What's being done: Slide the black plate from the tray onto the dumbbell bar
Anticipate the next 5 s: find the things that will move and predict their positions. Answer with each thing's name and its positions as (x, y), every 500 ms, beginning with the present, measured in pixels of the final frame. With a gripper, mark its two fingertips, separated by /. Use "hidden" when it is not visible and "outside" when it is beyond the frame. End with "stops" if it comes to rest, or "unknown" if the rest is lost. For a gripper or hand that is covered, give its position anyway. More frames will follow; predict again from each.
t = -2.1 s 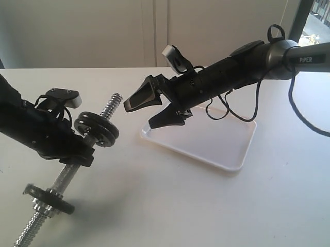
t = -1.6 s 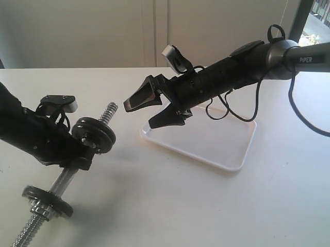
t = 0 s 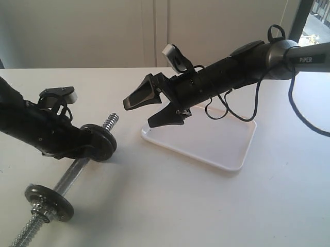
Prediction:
robot's left gripper: (76, 157)/(101, 155) (78, 154)/(105, 154) (69, 149)/(78, 151) (55, 113)/(57, 114) (10, 79)/(12, 80) (5, 71)/(8, 72) (5, 76)/(7, 76) outside outside stops
robot's right gripper: (124, 107)/(147, 125) (124, 106)/(147, 124) (124, 105)/(147, 123) (123, 102)/(145, 121) (129, 92)/(129, 92) (180, 66)/(180, 66) (236, 67)/(236, 67) (241, 73)/(241, 73) stops

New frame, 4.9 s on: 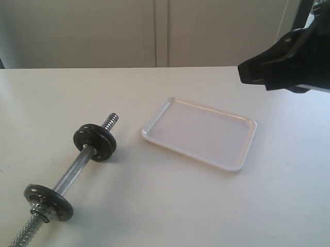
robot's right gripper: (241, 73)/(241, 73) (242, 69)/(242, 69) (242, 69)/(242, 69) (242, 69)/(242, 69) (242, 69)/(242, 69) (242, 69)/(242, 69) (242, 69)/(242, 69) (247, 64)/(248, 64) outside outside outside

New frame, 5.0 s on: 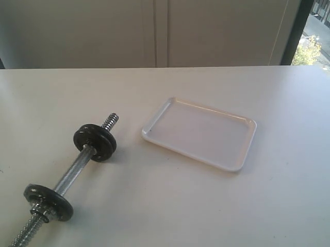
robot's right gripper: outside (327, 203)/(327, 203) outside outside outside outside outside outside outside outside outside

